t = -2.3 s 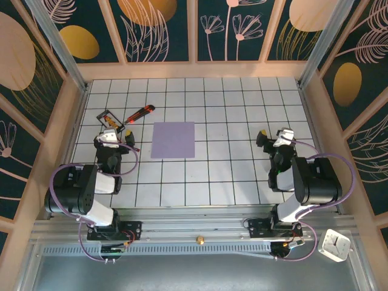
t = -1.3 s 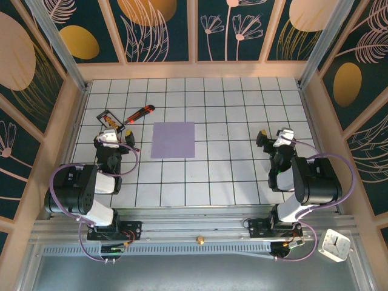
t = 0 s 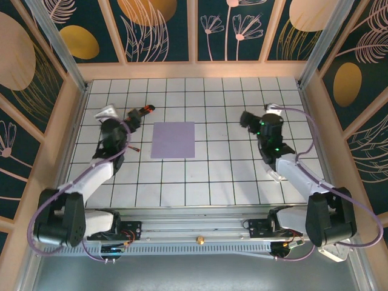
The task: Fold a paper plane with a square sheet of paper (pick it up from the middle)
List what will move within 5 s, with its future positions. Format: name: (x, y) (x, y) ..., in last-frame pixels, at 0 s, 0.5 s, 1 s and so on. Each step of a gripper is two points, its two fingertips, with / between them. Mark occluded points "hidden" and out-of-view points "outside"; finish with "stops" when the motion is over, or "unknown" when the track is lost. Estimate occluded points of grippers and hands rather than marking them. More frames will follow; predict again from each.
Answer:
purple paper sheet: (173, 140) (173, 140) (173, 140) (173, 140) (173, 140) (173, 140) (180, 143) (195, 143) (208, 145) (205, 154) (203, 156)
robot's left gripper: (113, 119)/(132, 110) (160, 134)/(180, 132) (165, 136)/(184, 137) (165, 139)/(184, 140) (165, 140)/(184, 141) (166, 140)/(183, 141) (176, 143)/(183, 143) (206, 129)/(209, 128) (206, 148)/(208, 146) (201, 156)/(204, 154) (197, 158)/(201, 156)
robot's right gripper: (248, 113)/(268, 119) (229, 129)/(248, 132) (227, 132)/(246, 135) (225, 133)/(244, 136) (225, 134)/(243, 137) (224, 135)/(243, 138) (223, 134)/(241, 136) (246, 123)/(263, 130) (234, 130)/(248, 135) (229, 135)/(242, 140) (216, 143)/(225, 147)

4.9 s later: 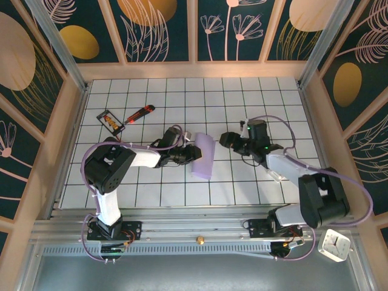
robot's left gripper: (198, 157)/(202, 155) (197, 158)/(202, 157) (197, 159)/(203, 157) (195, 157)/(204, 156) (191, 156)/(199, 155) stops
robot's right gripper: (221, 140)/(231, 144) (207, 148)/(213, 151) (206, 150)/(210, 152) (208, 153)/(211, 154) (208, 153)/(211, 154) (208, 153)/(211, 154) (211, 146)/(215, 148) (213, 149)/(220, 152) (215, 149)/(222, 152) (215, 150)/(221, 152) (223, 151)/(223, 151)

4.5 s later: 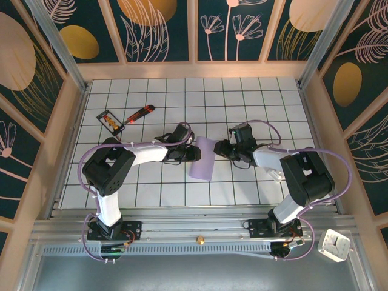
robot's right gripper: (215, 150)/(221, 152) (223, 151)/(223, 151) (226, 149)/(226, 149) (226, 149)/(226, 149) (226, 148)/(226, 148) (226, 149)/(227, 149) (226, 149)/(226, 149) (226, 149)/(226, 149) (222, 149)/(222, 149) (211, 156)/(211, 156) (211, 158)/(211, 159)

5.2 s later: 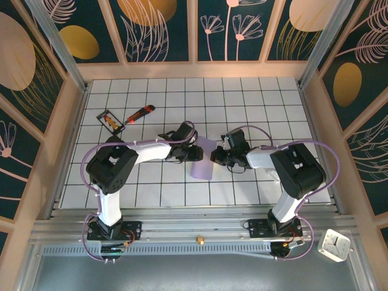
robot's left gripper: (192, 157)/(200, 157) (192, 157)/(203, 157) (202, 151)/(207, 151) (200, 156)/(203, 155) (195, 158)/(198, 158) (198, 149)/(200, 148) (195, 147)/(197, 147) (201, 138)/(202, 138) (197, 141)/(199, 141) (191, 139)/(196, 138) (195, 162)/(197, 162)

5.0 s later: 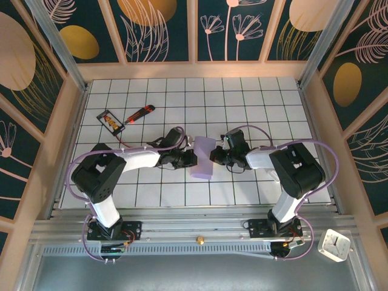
robot's left gripper: (195, 163)/(196, 162) (192, 167)/(192, 167) (194, 170)/(196, 169) (188, 173)/(190, 172) (200, 148)/(202, 148) (196, 146)/(197, 146) (194, 151)/(197, 150) (194, 163)/(195, 163) (196, 157)/(198, 157) (195, 157)/(195, 157) (194, 158)/(195, 158)

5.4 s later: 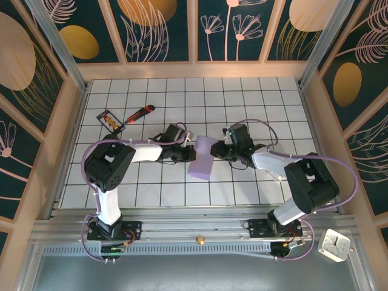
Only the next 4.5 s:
robot's right gripper: (211, 152)/(213, 152) (199, 147)/(199, 147) (193, 148)/(193, 148) (195, 144)/(195, 144) (196, 140)/(196, 140) (198, 134)/(198, 135) (205, 131)/(205, 132) (195, 140)/(195, 141) (193, 143)/(194, 143) (197, 135)/(197, 135)

